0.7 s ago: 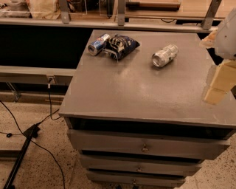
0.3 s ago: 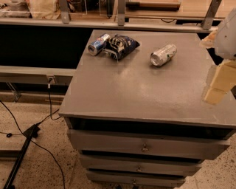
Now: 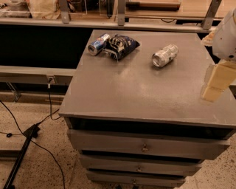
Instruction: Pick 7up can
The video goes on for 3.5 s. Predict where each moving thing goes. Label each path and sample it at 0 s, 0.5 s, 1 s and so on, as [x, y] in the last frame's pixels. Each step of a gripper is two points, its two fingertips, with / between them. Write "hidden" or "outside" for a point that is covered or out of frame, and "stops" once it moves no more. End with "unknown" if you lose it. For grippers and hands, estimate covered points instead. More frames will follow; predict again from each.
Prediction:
robot gripper with yellow fingers: [206, 101]/[202, 42] [201, 81]/[194, 32] [199, 72]/[187, 27] [199, 68]/[182, 26] [199, 63]/[176, 24] [187, 63]/[158, 33] [172, 64]/[149, 45] [167, 63]/[151, 47]

